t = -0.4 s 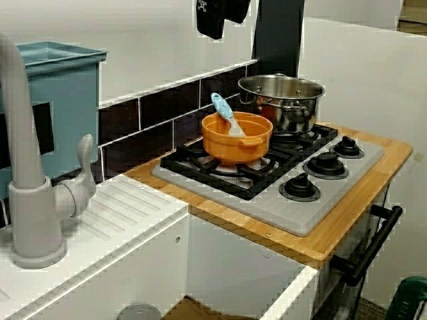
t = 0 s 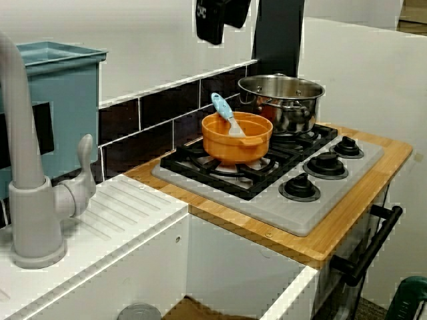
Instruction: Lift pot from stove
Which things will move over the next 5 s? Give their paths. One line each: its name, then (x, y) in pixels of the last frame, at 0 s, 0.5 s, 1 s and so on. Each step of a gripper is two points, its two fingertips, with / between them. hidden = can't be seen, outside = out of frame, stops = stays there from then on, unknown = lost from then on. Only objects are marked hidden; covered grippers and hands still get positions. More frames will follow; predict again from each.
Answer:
orange pot: (237, 138) (237, 138) (237, 138) (237, 138) (237, 138) (236, 138) (234, 139) (232, 140) (231, 137) (230, 130) (229, 122)
white spatula with blue handle: (229, 118) (229, 118) (229, 118) (229, 118) (229, 118) (228, 118) (226, 121) (224, 123) (222, 121) (220, 113) (218, 105)
black robot gripper: (215, 44)/(238, 27) (214, 86)/(238, 70) (213, 128)/(238, 112) (211, 144)/(236, 127) (209, 141)/(232, 125) (202, 145)/(226, 131) (202, 154)/(222, 141) (202, 163)/(217, 151) (203, 165)/(215, 154) (204, 156)/(215, 146) (206, 146)/(215, 138)

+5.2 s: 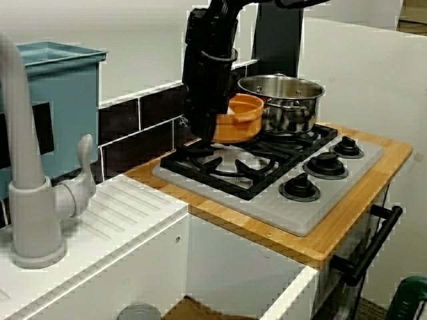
orange pot: (229, 119) (230, 100) (232, 82) (235, 69) (238, 55) (241, 32) (242, 24) (243, 20) (245, 18) (245, 16) (244, 14)
white spatula with blue handle: (217, 102) (216, 83) (216, 72) hidden hidden (212, 11) hidden hidden hidden hidden hidden
black robot gripper: (206, 143)/(215, 135) (207, 123)/(215, 115) (208, 107)/(217, 99) (211, 94)/(220, 86) (215, 81)/(223, 73) (218, 58)/(226, 50) (219, 50)/(228, 42) (220, 46)/(229, 38) (222, 45)/(231, 37) stops

